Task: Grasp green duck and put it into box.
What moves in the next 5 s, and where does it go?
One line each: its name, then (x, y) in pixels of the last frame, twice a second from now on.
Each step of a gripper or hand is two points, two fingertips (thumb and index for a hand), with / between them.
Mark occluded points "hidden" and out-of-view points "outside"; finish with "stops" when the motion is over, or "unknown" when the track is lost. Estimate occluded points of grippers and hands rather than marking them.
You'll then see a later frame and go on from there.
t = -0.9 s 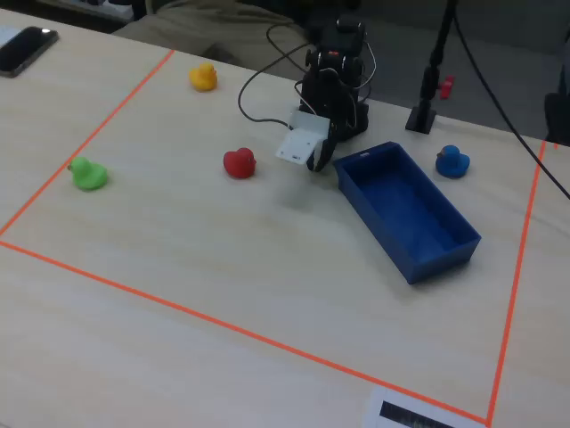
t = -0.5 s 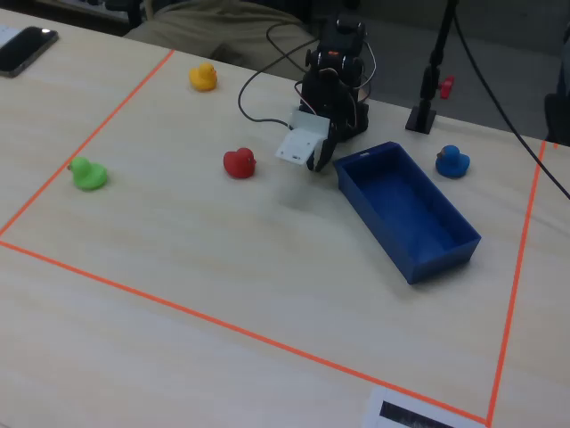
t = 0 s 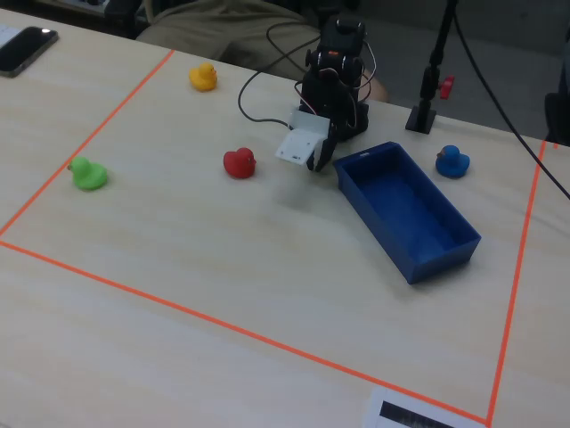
human hand on the right: outside outside outside outside outside outside outside (568, 196)/(559, 215) (568, 215)/(545, 235) (568, 252)/(537, 248) (567, 245)/(547, 247)
gripper: (313, 171)/(313, 171) (313, 171)/(313, 171) (311, 170)/(311, 170) (260, 146)/(272, 154) (140, 61)/(146, 73) (82, 63)/(81, 81) (67, 103)/(65, 125) (70, 127)/(69, 150) (74, 147)/(74, 172) (72, 160)/(73, 185) (76, 173)/(79, 195)

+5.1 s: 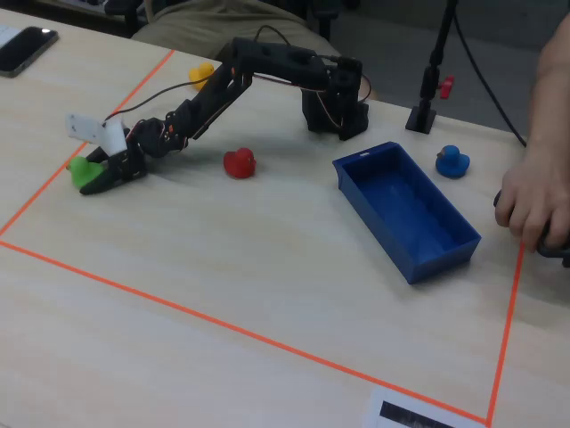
green duck: (86, 173) (90, 150) (238, 133) hidden hidden (406, 202) (412, 216) (417, 230) stops
gripper: (74, 173)/(76, 191) (86, 163)/(85, 168) (233, 153)/(237, 156) (404, 160)/(414, 163) (441, 192)/(451, 194) (412, 200)/(420, 203) (391, 203)/(414, 209) (306, 146)/(306, 146) (295, 175)/(295, 175) (309, 172)/(309, 172) (307, 169)/(309, 170)

